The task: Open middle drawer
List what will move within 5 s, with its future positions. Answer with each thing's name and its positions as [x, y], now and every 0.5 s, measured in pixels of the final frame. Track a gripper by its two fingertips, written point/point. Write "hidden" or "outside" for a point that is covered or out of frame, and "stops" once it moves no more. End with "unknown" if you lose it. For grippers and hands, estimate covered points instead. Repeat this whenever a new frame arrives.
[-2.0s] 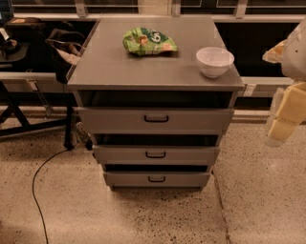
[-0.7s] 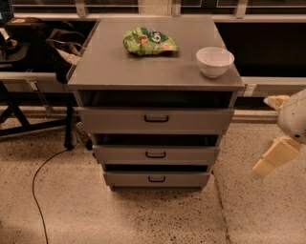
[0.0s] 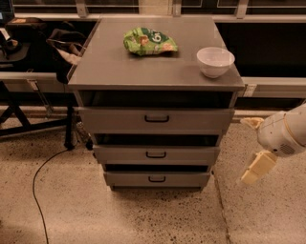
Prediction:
robot gripper: [240, 121]/[241, 183] [240, 126]/[234, 187] [235, 135]/[227, 183] [226, 146]/[219, 177] [218, 156]/[212, 171] [215, 157]/[212, 166] [213, 158]/[212, 161] [209, 156]/[209, 159] [205, 154]/[205, 157] [202, 149]/[202, 151] [202, 147]/[202, 150]

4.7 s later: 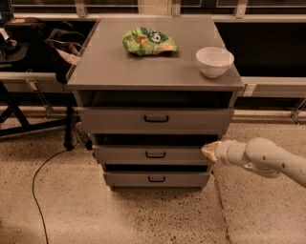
robot gripper: [202, 148]/[201, 150] [202, 147]/[202, 149] [202, 144]/[201, 147] [199, 141]/[199, 143] [195, 138]/[195, 141] [193, 136]/[192, 139] [192, 137]/[191, 139] [191, 138]/[190, 141] [191, 140]/[191, 142] [194, 142]/[194, 145] [198, 145]/[197, 148]

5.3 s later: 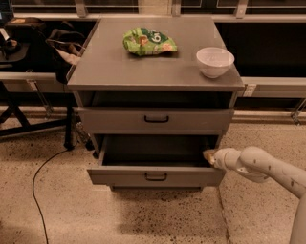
gray drawer with black handle: [156, 162] [156, 162] [156, 165] [156, 168] [156, 170] [156, 172] [156, 173] [156, 176] [156, 179] stops
robot gripper: [204, 152]/[203, 154] [200, 156]/[199, 159] [198, 160]/[198, 162] [199, 164]/[199, 166] [200, 168]/[200, 171] [201, 173]/[201, 175] [198, 177]/[197, 179] [194, 183]/[194, 186] [193, 188]/[193, 190] [194, 191]/[193, 193] [201, 185]/[192, 196]

